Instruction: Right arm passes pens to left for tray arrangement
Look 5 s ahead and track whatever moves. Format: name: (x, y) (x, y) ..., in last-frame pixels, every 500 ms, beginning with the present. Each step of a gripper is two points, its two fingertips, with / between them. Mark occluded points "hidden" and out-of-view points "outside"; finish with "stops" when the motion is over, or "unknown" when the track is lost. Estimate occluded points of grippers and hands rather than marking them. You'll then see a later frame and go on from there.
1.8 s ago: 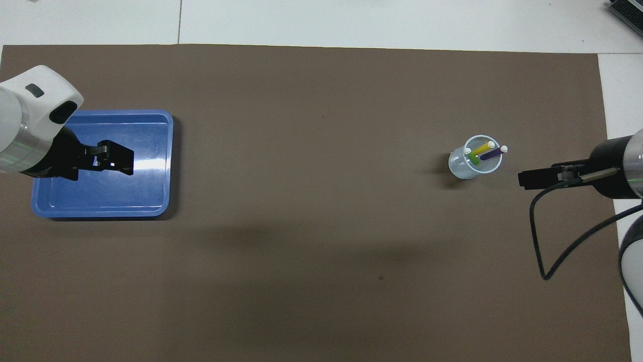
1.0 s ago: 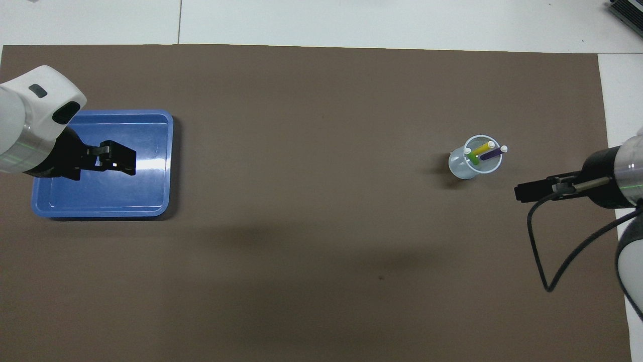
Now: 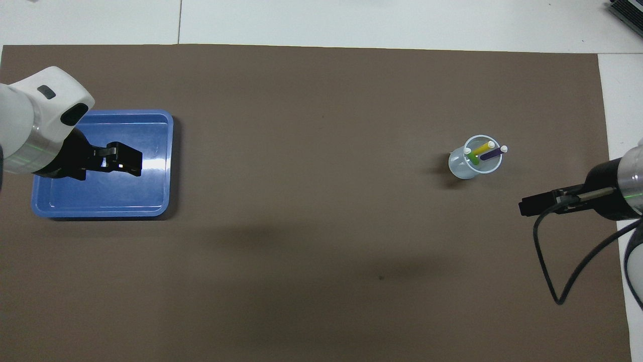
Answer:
robot's left gripper: (140, 170)/(88, 174) (160, 167)/(109, 180) (193, 150)/(153, 180) (235, 144)/(211, 188) (253, 137)/(245, 187) (254, 138)/(256, 187) (262, 143)/(264, 191) (273, 145)/(274, 193) (271, 145)/(273, 193) (267, 143)/(270, 191) (267, 143)/(269, 191)
robot's right gripper: (574, 202)/(524, 209) (577, 202)/(528, 209) (577, 203)/(527, 210) (567, 199)/(520, 209) (550, 172)/(509, 186) (539, 157)/(507, 179) (523, 145)/(497, 175) (517, 145)/(496, 172) (514, 144)/(498, 166) (508, 141)/(495, 159) (505, 141)/(494, 156)

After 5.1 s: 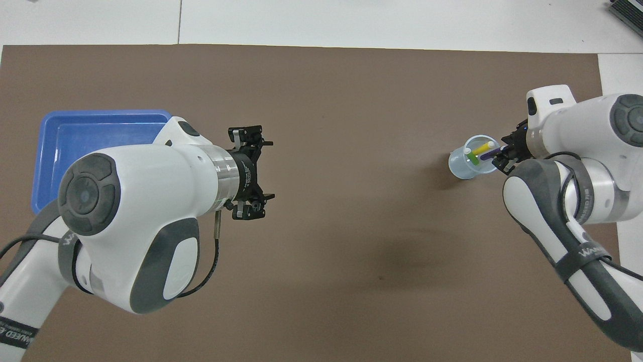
purple pen: (483, 158) (483, 158) (485, 154) (505, 149) (522, 153) (478, 150) (372, 151) (345, 151) (338, 150) (330, 150) (328, 152)
robot's left gripper: (267, 143)/(269, 191) (265, 142)/(268, 190) (264, 141)/(266, 189) (261, 140)/(264, 188) (264, 141)/(267, 189) (263, 141)/(267, 189) (285, 153)/(291, 201) (316, 149)/(328, 198) (325, 137)/(340, 184) (329, 136)/(345, 181) (331, 139)/(343, 171)
robot's right gripper: (505, 141)/(494, 156) (501, 145)/(496, 152) (503, 144)/(499, 151) (525, 139)/(521, 145) (539, 143)/(533, 149) (447, 149)/(440, 151) (396, 148)/(388, 147) (357, 152)/(350, 150) (358, 150)/(350, 149) (351, 149)/(344, 148) (349, 150)/(341, 148)

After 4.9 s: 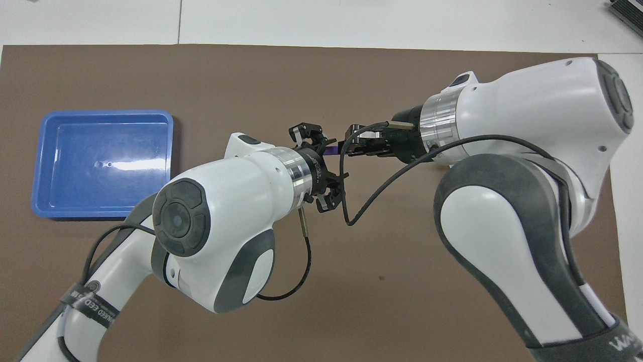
purple pen: (328, 152) (328, 156) (330, 158) (329, 160) (301, 158) (235, 157) (167, 167) (114, 173) (102, 170) (121, 166) (131, 164)
robot's left gripper: (331, 139)/(343, 171) (332, 147)/(335, 156) (332, 148)/(335, 157) (332, 151)/(335, 160) (308, 151)/(308, 160) (253, 149)/(251, 157) (179, 160)/(173, 167) (123, 172)/(115, 175) (106, 168)/(98, 169) (128, 164)/(121, 165) (143, 160)/(136, 161)
robot's right gripper: (349, 150)/(341, 148) (350, 150)/(342, 149) (349, 151)/(342, 150) (373, 143)/(340, 136) (463, 132)/(422, 141) (517, 123)/(483, 143) (502, 140)/(476, 156) (499, 142)/(484, 151) (494, 143)/(482, 151) (491, 145)/(485, 149) (511, 141)/(505, 145)

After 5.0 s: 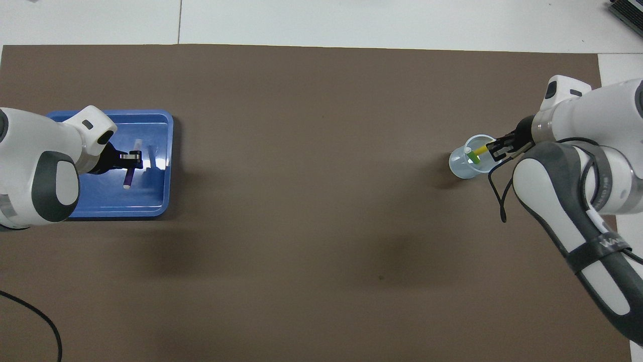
purple pen: (132, 164) (140, 163) (151, 165) (153, 165) (153, 165) (153, 165) hidden (153, 165) stops
yellow pen: (478, 152) (517, 153) (486, 160) (405, 158) (365, 156) (341, 157) (332, 159) stops
robot's left gripper: (143, 160)/(136, 161) (148, 161)/(142, 162) (158, 165)/(137, 167) (148, 154)/(114, 161) (180, 149)/(145, 171) (220, 137)/(199, 174) (275, 131)/(273, 175) (315, 135)/(321, 180) (329, 140)/(334, 181) (326, 145)/(330, 170) (327, 153)/(329, 161)
robot's right gripper: (511, 141)/(505, 145) (540, 151)/(533, 155) (470, 151)/(463, 150) (427, 152)/(420, 150) (383, 154)/(377, 150) (356, 156)/(350, 151) (352, 158)/(345, 153) stops

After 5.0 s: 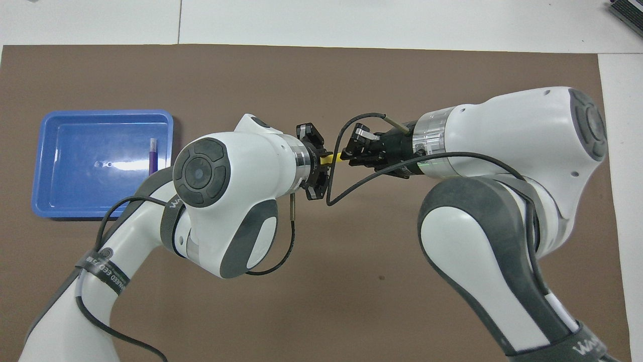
yellow pen: (331, 159) (329, 159) (286, 158) (216, 153) (154, 154) (119, 154) (85, 153) (99, 153) (111, 154) (114, 158) (116, 162)
robot's left gripper: (327, 153)/(329, 161) (328, 153)/(329, 161) (293, 152)/(293, 160) (227, 149)/(224, 156) (159, 151)/(154, 157) (113, 152)/(106, 155) (91, 146)/(83, 147) (103, 147)/(96, 147) (117, 148)/(111, 148) (120, 152)/(114, 152) (126, 153)/(110, 154)
robot's right gripper: (351, 159)/(345, 155) (374, 161)/(346, 144) (454, 146)/(420, 146) (485, 143)/(453, 157) (485, 146)/(456, 161) (479, 154)/(460, 164) (481, 155)/(466, 163) (480, 150)/(463, 159) (479, 148)/(464, 156) stops

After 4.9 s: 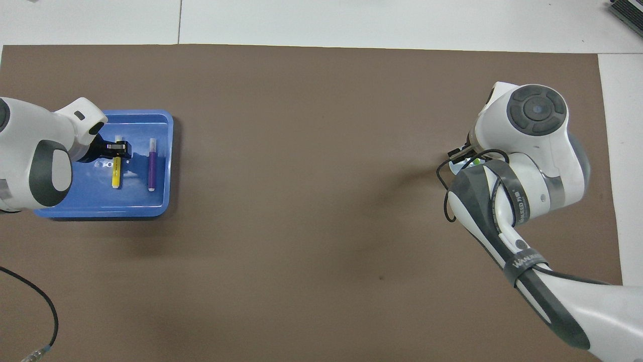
green pen: (474, 159) (474, 159) (473, 159) (472, 159) (505, 159) (490, 164) (455, 169) (396, 164) (359, 158) (350, 158) (346, 160)
robot's left gripper: (125, 153)/(112, 154) (126, 153)/(108, 154) (112, 143)/(93, 145) (131, 141)/(109, 148) (195, 135)/(170, 159) (245, 136)/(225, 173) (303, 141)/(301, 185) (334, 146)/(340, 191) (344, 144)/(354, 188) (347, 151)/(353, 178) (345, 161)/(346, 165)
robot's right gripper: (477, 147)/(465, 153) (475, 147)/(463, 152) (474, 148)/(463, 153) (474, 148)/(467, 151) (498, 143)/(490, 146) (510, 150)/(501, 152) (459, 153)/(451, 150) (403, 150)/(396, 145) (376, 151)/(369, 145) (366, 150)/(359, 145) (364, 152)/(357, 146)

